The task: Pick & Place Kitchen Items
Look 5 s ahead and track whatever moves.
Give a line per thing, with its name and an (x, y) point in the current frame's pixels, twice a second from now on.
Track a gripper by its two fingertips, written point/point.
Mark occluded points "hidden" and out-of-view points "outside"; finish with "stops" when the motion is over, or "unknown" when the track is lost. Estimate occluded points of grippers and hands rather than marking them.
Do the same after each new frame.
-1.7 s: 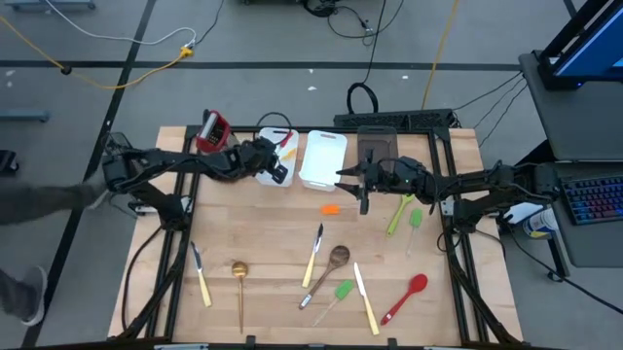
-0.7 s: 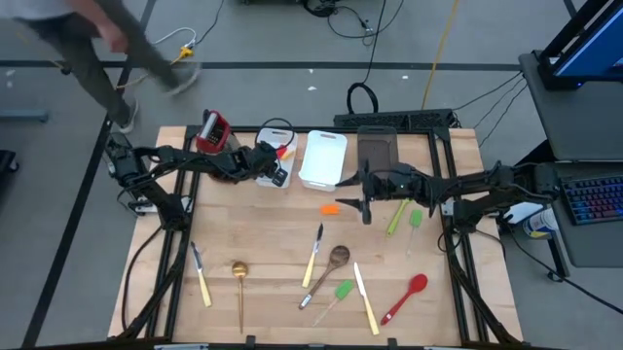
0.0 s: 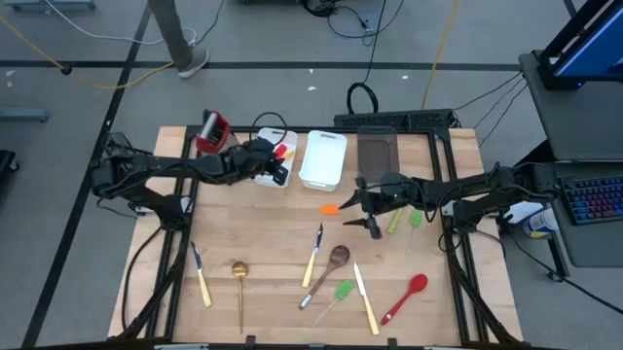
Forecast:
orange silicone brush: (316, 209) (316, 209) (316, 209) (316, 209) (316, 209) (316, 211) (312, 205) (308, 196) (304, 186) (303, 182) (302, 181)
robot's left gripper: (280, 155)/(285, 159) (294, 164)/(298, 171) (296, 166)/(300, 174) (296, 166)/(300, 173) (296, 166)/(300, 174) (297, 169)/(301, 176) (300, 179)/(303, 186) (303, 181)/(306, 186) (307, 179)/(311, 185) (310, 178)/(311, 181) (310, 178)/(310, 179)
robot's right gripper: (342, 222)/(339, 208) (340, 218)/(338, 205) (334, 214)/(335, 199) (333, 214)/(335, 201) (336, 214)/(337, 207) (335, 215)/(335, 211) (331, 214)/(331, 209) (326, 193)/(327, 188) (320, 186)/(321, 181) (318, 183)/(319, 177) (317, 188)/(320, 174)

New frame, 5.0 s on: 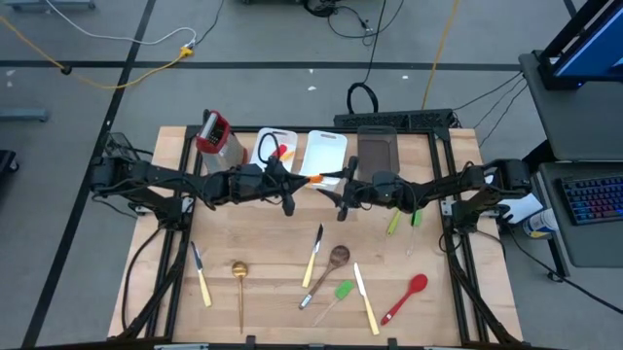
orange silicone brush: (302, 181) (277, 168) (252, 156) (257, 157) (261, 158) stops
robot's left gripper: (310, 178)/(310, 179) (288, 160)/(288, 160) (259, 152)/(259, 152) (260, 154)/(260, 154) (265, 164)/(266, 165) (264, 162)/(267, 164) (261, 159)/(269, 167) (263, 159)/(270, 166) (273, 157)/(281, 165) (281, 168)/(288, 177) (287, 182)/(293, 191)
robot's right gripper: (317, 188)/(320, 174) (317, 195)/(319, 182) (319, 200)/(320, 187) (319, 200)/(320, 187) (319, 200)/(320, 187) (319, 201)/(320, 188) (322, 205)/(323, 192) (327, 209)/(327, 196) (330, 221)/(329, 209) (343, 276)/(336, 264) (342, 296)/(334, 282)

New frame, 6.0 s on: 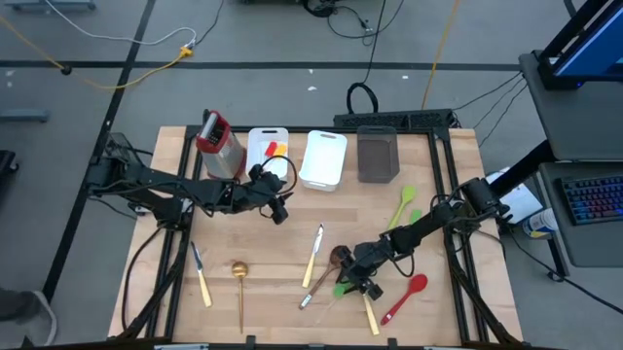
green silicone brush: (332, 301) (331, 295) (333, 275) (329, 240) (323, 206) (320, 200) (319, 198) (317, 195) (302, 185) (274, 167) (264, 159)
robot's left gripper: (288, 183)/(294, 193) (288, 183)/(294, 193) (298, 186)/(302, 197) (304, 191)/(307, 203) (304, 192)/(307, 204) (304, 194)/(306, 204) (305, 199)/(305, 199) (306, 199)/(306, 200) (288, 187)/(288, 188) (268, 171)/(268, 171) (263, 169)/(264, 170)
robot's right gripper: (346, 291)/(339, 282) (342, 286)/(341, 285) (340, 271)/(339, 269) (332, 216)/(332, 214) (332, 203)/(332, 201) (331, 201)/(331, 199) (331, 201)/(331, 197) (330, 198)/(330, 189) (340, 192)/(341, 182) (343, 197)/(344, 188) (344, 198)/(345, 189)

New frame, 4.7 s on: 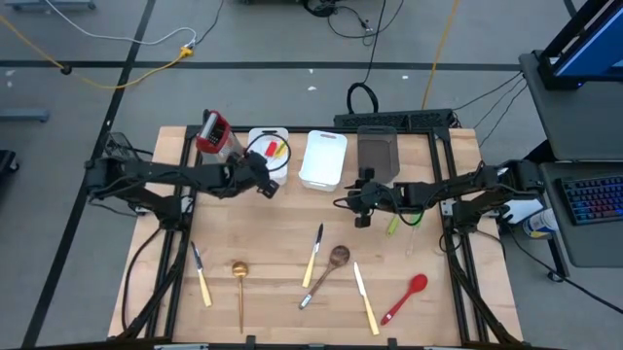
robot's right gripper: (343, 198)/(344, 188) (344, 198)/(345, 189) (344, 198)/(345, 189) (344, 199)/(345, 189) (375, 206)/(375, 196) (381, 211)/(385, 204) (406, 219)/(414, 215) (411, 221)/(420, 219) (408, 223)/(416, 221) (397, 220)/(405, 217) (410, 219)/(419, 217)

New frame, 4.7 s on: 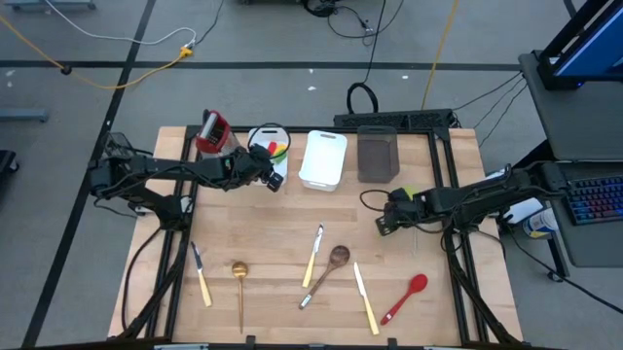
green silicone brush: (416, 230) (416, 230) (416, 230) (416, 229) (387, 214) (359, 199) (336, 186) (329, 185) (323, 184) (315, 183) (307, 179)
lime green spoon: (400, 209) (400, 209) (400, 209) (400, 209) (396, 207) (392, 205) stops
robot's left gripper: (271, 162)/(274, 164) (271, 162)/(274, 164) (271, 162)/(274, 164) (271, 162)/(274, 164) (275, 160)/(278, 162) (299, 178)/(301, 182) (317, 185)/(318, 190) (322, 179)/(326, 190) (330, 175)/(334, 186) (330, 184)/(331, 184) (317, 173)/(317, 174)
robot's right gripper: (388, 221)/(395, 217) (413, 221)/(422, 220) (413, 221)/(421, 220) (408, 217)/(412, 216) (378, 208)/(381, 205) (346, 188)/(348, 183) (329, 175)/(331, 170) (324, 175)/(325, 169) (321, 178)/(322, 172) (319, 183)/(321, 173) (319, 183)/(323, 172)

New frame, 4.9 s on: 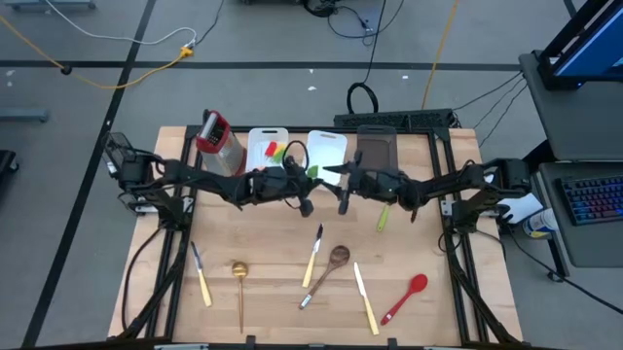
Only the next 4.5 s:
green silicone brush: (310, 182) (295, 167) (279, 152) stops
robot's left gripper: (323, 180)/(323, 180) (296, 153)/(296, 153) (280, 153)/(280, 154) (274, 159)/(278, 161) (277, 154)/(282, 157) (288, 153)/(293, 157) (296, 169)/(300, 174) (288, 210)/(292, 215) (242, 252)/(249, 253) (209, 285)/(218, 284)
robot's right gripper: (319, 181)/(323, 168) (322, 191)/(326, 180) (324, 193)/(327, 182) (327, 196)/(330, 186) (327, 205)/(329, 192) (337, 210)/(337, 198) (344, 215)/(344, 203) (344, 216)/(344, 204) (343, 215)/(343, 203) (339, 213)/(339, 201)

